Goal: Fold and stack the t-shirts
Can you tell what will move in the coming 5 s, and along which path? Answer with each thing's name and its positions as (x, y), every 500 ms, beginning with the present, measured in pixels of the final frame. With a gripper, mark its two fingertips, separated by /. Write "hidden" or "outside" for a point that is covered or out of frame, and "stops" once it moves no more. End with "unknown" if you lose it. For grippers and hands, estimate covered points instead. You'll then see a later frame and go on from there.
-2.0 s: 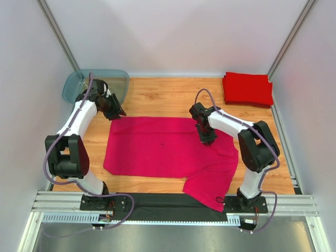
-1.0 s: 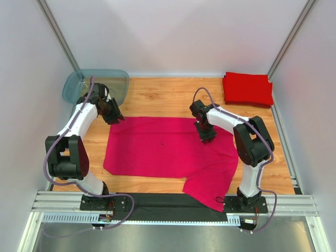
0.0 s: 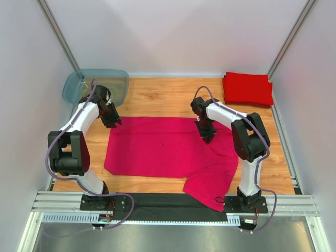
magenta t-shirt: (177, 153) (177, 153) (177, 153) (177, 153) (177, 153) (177, 153) (179, 152) (180, 146) (184, 143) stops
robot's left gripper: (117, 127)/(121, 124) (117, 130)/(121, 128) (115, 133)/(120, 131) (114, 135)/(119, 133) (116, 126)/(120, 123) (109, 127)/(113, 125) (120, 125)/(124, 123) (120, 122)/(124, 120) (115, 122)/(120, 120) (117, 130)/(122, 127) (120, 131)/(124, 128)
robot's right gripper: (207, 143)/(209, 142) (209, 143)/(209, 143) (204, 143)/(204, 143) (204, 147)/(204, 147) (222, 132)/(226, 134) (232, 135)/(233, 135) (234, 134)/(235, 135) (236, 126)/(238, 127) (238, 120)/(244, 122) (237, 166)/(242, 170) (234, 184)/(238, 187)

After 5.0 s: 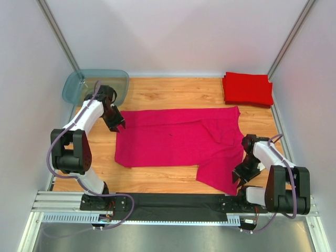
robot's left gripper: (120, 131)/(124, 128) (120, 130)/(124, 127) (115, 131)/(120, 128) (115, 143)/(118, 140) (116, 156)/(121, 152) (114, 161)/(119, 157) (116, 161)/(121, 156) (116, 162)/(121, 157) (109, 155)/(114, 151) (113, 161)/(118, 158) (121, 151)/(125, 148)
robot's right gripper: (234, 184)/(238, 188) (233, 186)/(237, 191) (236, 185)/(236, 185) (235, 176)/(235, 176) (233, 160)/(233, 160) (235, 153)/(238, 156) (240, 173)/(244, 178) (241, 174)/(241, 174) (244, 168)/(244, 168) (236, 165)/(236, 165) (235, 162)/(235, 162)

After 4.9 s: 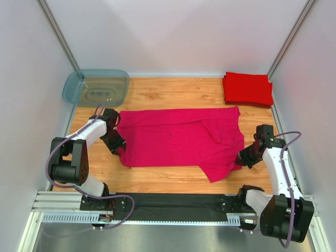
magenta t-shirt: (182, 140) (182, 140) (182, 140) (182, 140) (182, 140) (182, 140) (182, 140) (182, 141) (181, 137) (180, 132) (180, 131)
robot's left gripper: (120, 155)/(124, 151) (117, 150)/(121, 147) (116, 164)/(119, 161) (117, 172)/(120, 168) (116, 169)/(119, 165) (118, 167)/(119, 166) (118, 165)/(118, 165) (117, 169)/(117, 169) (118, 161)/(118, 161) (119, 144)/(119, 144) (121, 136)/(121, 136)
robot's right gripper: (235, 163)/(235, 163) (235, 162)/(235, 162) (234, 161)/(234, 161) (234, 161)/(234, 161) (234, 161)/(234, 161) (234, 160)/(234, 160) (241, 162)/(241, 162) (243, 166)/(243, 166) (242, 154)/(242, 154) (242, 122)/(242, 122) (239, 112)/(239, 112)

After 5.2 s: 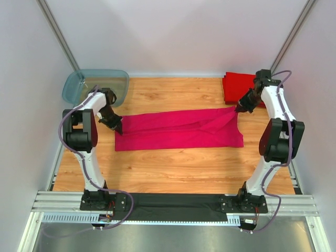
magenta t-shirt: (180, 130) (180, 130) (180, 130) (180, 130) (180, 130) (180, 130) (180, 131) (178, 132) (177, 134) (175, 136) (176, 137)
robot's left gripper: (121, 134)/(121, 134) (117, 129)/(120, 127) (132, 132)/(135, 130) (132, 135)/(135, 133) (130, 137)/(133, 135) (127, 142)/(130, 140) (125, 144)/(129, 142) (124, 145)/(127, 144) (120, 154)/(123, 153) (116, 156)/(119, 154) (119, 158)/(122, 157)
robot's right gripper: (236, 111)/(236, 111) (234, 103)/(238, 106) (213, 128)/(220, 133) (211, 125)/(217, 130) (210, 127)/(215, 132) (211, 131)/(214, 134) (208, 124)/(208, 124) (197, 116)/(197, 116) (196, 117)/(199, 119) (222, 136)/(224, 137) (233, 137)/(235, 138)

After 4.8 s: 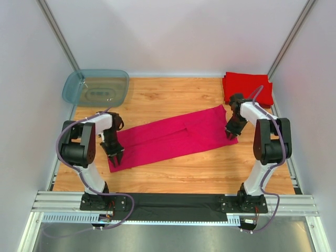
magenta t-shirt: (175, 137) (177, 137) (176, 138) (166, 141) (168, 132) (169, 129) stops
robot's left gripper: (115, 166)/(119, 165) (121, 138)/(125, 137) (119, 154)/(122, 153) (103, 163)/(106, 162) (103, 138)/(106, 137) (121, 146)/(124, 145) (119, 145)/(123, 143) (119, 148)/(122, 146) (119, 148)/(123, 146) (122, 148)/(126, 147) (120, 146)/(124, 144)
robot's right gripper: (229, 138)/(231, 139) (237, 128)/(240, 129) (233, 121)/(238, 124) (210, 124)/(216, 127) (202, 97)/(207, 100) (205, 97)/(212, 101) (168, 154)/(177, 157) (154, 178)/(162, 179) (157, 183)/(163, 184) (171, 186)/(173, 187) (152, 179)/(159, 181)

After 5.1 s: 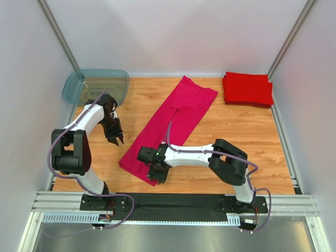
magenta t-shirt: (169, 129) (177, 134) (180, 137) (183, 139) (183, 139) (183, 139) (183, 139) (183, 139) (183, 139) (183, 137) (185, 127)
robot's left gripper: (119, 145)/(123, 143) (127, 150)/(132, 149) (137, 178)/(144, 177) (143, 183)/(150, 181) (144, 187)/(150, 186) (147, 188)/(150, 187) (145, 182)/(150, 181) (148, 186)/(153, 185) (150, 186)/(150, 186) (156, 175)/(156, 175) (163, 143)/(163, 143)
robot's right gripper: (153, 181)/(159, 183) (176, 188)/(176, 188) (191, 193)/(195, 194) (191, 198)/(198, 200) (188, 198)/(194, 200) (189, 196)/(196, 198) (191, 195)/(198, 197) (192, 196)/(198, 197) (194, 197)/(194, 197) (194, 192)/(194, 192) (199, 154)/(199, 154)

